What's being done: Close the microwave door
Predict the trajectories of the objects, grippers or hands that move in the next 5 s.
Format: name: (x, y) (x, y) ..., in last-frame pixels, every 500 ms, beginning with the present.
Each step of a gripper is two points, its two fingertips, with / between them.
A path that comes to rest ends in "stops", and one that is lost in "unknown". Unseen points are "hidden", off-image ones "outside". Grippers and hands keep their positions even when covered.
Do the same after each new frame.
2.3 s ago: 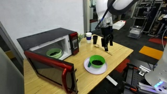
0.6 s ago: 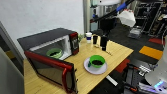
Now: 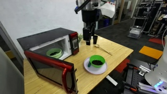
red microwave door: (52, 72) (52, 72) (52, 72) (52, 72) (52, 72) (52, 72) (52, 72) (53, 70) (55, 66) (56, 61) (56, 60)
black robot gripper: (88, 45)/(92, 36) (85, 46)/(89, 37) (81, 47)/(86, 38) (71, 53)/(76, 43) (51, 69)/(60, 55) (33, 79)/(46, 62) (31, 76)/(45, 61) (37, 72)/(50, 59) (47, 67)/(57, 55) (57, 61)/(63, 50) (59, 60)/(64, 49)

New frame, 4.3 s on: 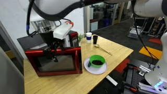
red microwave door: (56, 62) (56, 60) (56, 59) (56, 58) (55, 57) (55, 57) (55, 57) stops
black robot gripper: (56, 62)/(63, 50) (58, 60)/(64, 49) (61, 59)/(65, 49) (63, 57)/(66, 48) (65, 54)/(68, 46) (67, 51)/(70, 44) (67, 50)/(70, 42) (63, 50)/(69, 42) (60, 50)/(68, 43) (58, 49)/(67, 42) (57, 48)/(65, 42)

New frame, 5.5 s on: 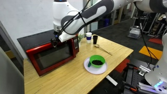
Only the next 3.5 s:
black robot gripper: (55, 47)/(64, 41) (55, 45)/(64, 39) (54, 43)/(63, 38) (55, 47)/(64, 41) (56, 50)/(64, 43) (61, 58)/(69, 50) (69, 57)/(75, 48) (74, 55)/(79, 45)

